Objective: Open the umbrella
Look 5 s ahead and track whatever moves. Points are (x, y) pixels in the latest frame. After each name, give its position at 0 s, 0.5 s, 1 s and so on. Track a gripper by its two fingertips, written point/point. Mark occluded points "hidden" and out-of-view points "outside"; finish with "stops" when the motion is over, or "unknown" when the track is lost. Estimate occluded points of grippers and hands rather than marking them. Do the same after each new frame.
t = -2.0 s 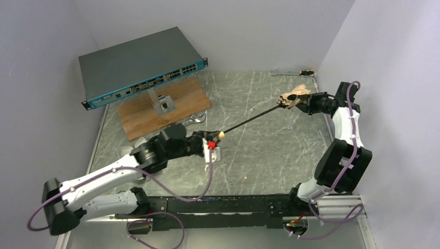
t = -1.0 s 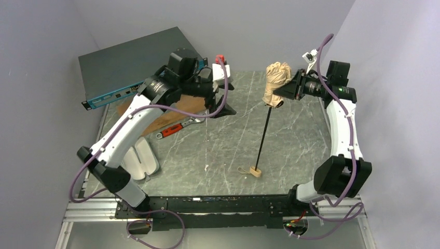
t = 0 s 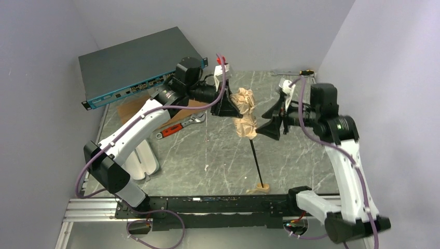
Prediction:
beige umbrella with black lining: (248, 128) (252, 124) (254, 122) (254, 122) (254, 122) (258, 118) (265, 118) (279, 127) (261, 136) (263, 139) (247, 134)
robot's left gripper: (243, 111)/(243, 114) (244, 105)/(245, 109) (247, 107)/(248, 111) (247, 106)/(248, 110) (250, 112)/(250, 117) (249, 99)/(250, 102) (255, 99)/(255, 102) (227, 80)/(233, 103) (245, 123)/(234, 140) (252, 121)/(248, 124) (229, 120)/(225, 125)
robot's right gripper: (256, 129)/(261, 117) (258, 111)/(266, 100) (255, 107)/(259, 102) (259, 106)/(259, 106) (259, 103)/(268, 95) (265, 118)/(276, 107) (255, 120)/(257, 118) (274, 124)/(277, 122) (256, 141)/(258, 138) (256, 147)/(258, 144) (260, 111)/(276, 94)

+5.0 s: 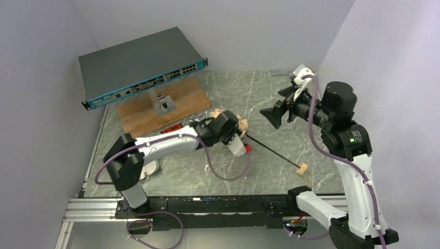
beige umbrella with black lining: (246, 134) (268, 89) (268, 86) (274, 89) (272, 95) (272, 106) (275, 110) (272, 118) (267, 117) (268, 111) (261, 126)
robot's left gripper: (228, 119)/(224, 124) (236, 100)/(238, 106) (248, 104)/(250, 108) (254, 107)/(255, 112) (230, 90)/(235, 108) (215, 90)/(223, 110) (216, 86)/(224, 107) (220, 80)/(226, 100) (229, 91)/(230, 109) (257, 98)/(256, 109) (258, 84)/(258, 102)
robot's right gripper: (261, 109)/(278, 92) (275, 97)/(295, 91) (283, 76)/(300, 79) (275, 66)/(285, 68) (284, 70)/(285, 69) (302, 76)/(303, 75) (282, 82)/(282, 82) (278, 93)/(279, 92) (277, 89)/(278, 88) (276, 83)/(277, 83) (268, 101)/(269, 100)

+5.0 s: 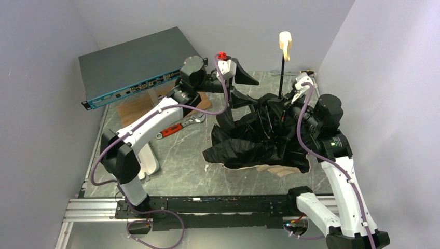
beige umbrella with black lining: (261, 127) (258, 121) (257, 118) (257, 120) (255, 121) (251, 126) (247, 132) (246, 139) (245, 142) (243, 141) (250, 148)
robot's left gripper: (259, 85)/(258, 102) (264, 98)/(264, 107) (275, 97)/(277, 108) (260, 117)/(261, 137) (242, 112)/(243, 131) (250, 92)/(251, 111) (265, 80)/(265, 92) (276, 68)/(275, 86) (284, 71)/(284, 71) (279, 68)/(279, 69) (273, 66)/(273, 66)
robot's right gripper: (269, 99)/(270, 99) (269, 92)/(270, 92) (273, 88)/(274, 87) (279, 89)/(280, 88) (283, 88)/(284, 88) (279, 96)/(280, 96) (271, 94)/(272, 93) (264, 100)/(264, 100) (259, 106)/(260, 104) (259, 140)/(268, 127) (276, 154)/(284, 142)

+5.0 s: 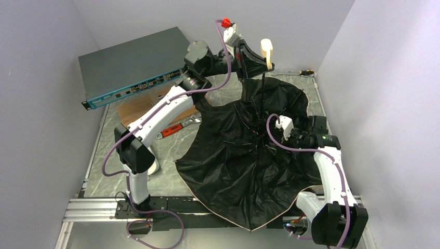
beige umbrella with black lining: (250, 148) (252, 146) (254, 143) (252, 141) (252, 140) (250, 141) (252, 135) (262, 133) (277, 143) stops
robot's left gripper: (273, 66)/(273, 66) (283, 78)/(283, 78) (281, 70)/(281, 70) (278, 66)/(278, 66) (277, 66)/(277, 66) (276, 67)/(276, 67) (274, 65)/(274, 65) (264, 63)/(266, 80) (228, 64)/(234, 85) (224, 61)/(228, 89) (222, 67)/(227, 92)
robot's right gripper: (276, 154)/(284, 142) (270, 131)/(282, 113) (264, 143)/(273, 127) (268, 128)/(279, 112) (252, 106)/(258, 98) (253, 111)/(255, 107) (249, 111)/(251, 108) (258, 112)/(260, 109) (272, 119)/(274, 116) (267, 122)/(269, 119) (269, 112)/(272, 109)

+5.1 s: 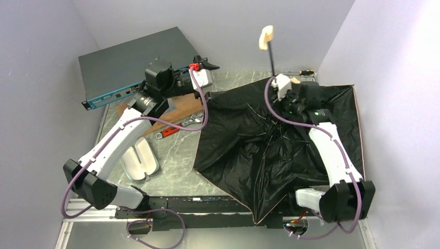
beige umbrella with black lining: (275, 141) (258, 133) (247, 128) (248, 124) (252, 126) (254, 124) (255, 127) (254, 131) (255, 133) (257, 136) (259, 133)
robot's left gripper: (220, 69)/(226, 92) (266, 83)/(268, 98) (272, 85)/(276, 103) (272, 95)/(272, 95) (267, 107)/(267, 107) (267, 99)/(269, 110) (281, 90)/(283, 102) (282, 101)/(282, 102) (277, 100)/(277, 101) (276, 105)/(277, 106) (276, 95)/(277, 99)
robot's right gripper: (272, 106)/(275, 104) (272, 89)/(275, 87) (272, 85)/(276, 84) (273, 85)/(276, 83) (279, 67)/(286, 64) (281, 66)/(282, 65) (277, 71)/(278, 70) (274, 75)/(283, 71) (276, 69)/(292, 64) (290, 44)/(290, 44) (293, 37)/(293, 37)

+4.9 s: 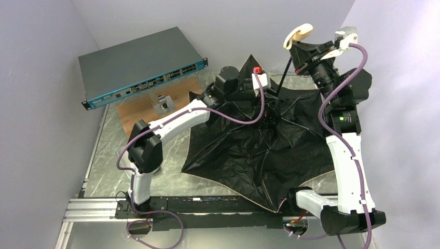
beige umbrella with black lining: (259, 134) (260, 124) (257, 115) (253, 114) (250, 117) (262, 111) (294, 90) (315, 74) (311, 67) (307, 61) (306, 60)
robot's left gripper: (277, 95)/(278, 99) (278, 96)/(278, 100) (271, 89)/(272, 92) (268, 90)/(270, 95) (261, 102)/(261, 103) (266, 104)/(267, 105) (288, 82)/(289, 83) (306, 62)/(306, 64) (305, 60)/(305, 61) (293, 69)/(294, 70) (298, 80)/(298, 81)
robot's right gripper: (291, 40)/(291, 40) (291, 39)/(291, 39) (290, 30)/(290, 30) (291, 35)/(291, 35) (285, 48)/(285, 48) (285, 80)/(307, 69) (296, 109)/(320, 107) (291, 125)/(315, 118) (286, 125)/(308, 120) (306, 79)/(325, 80) (308, 63)/(315, 72)

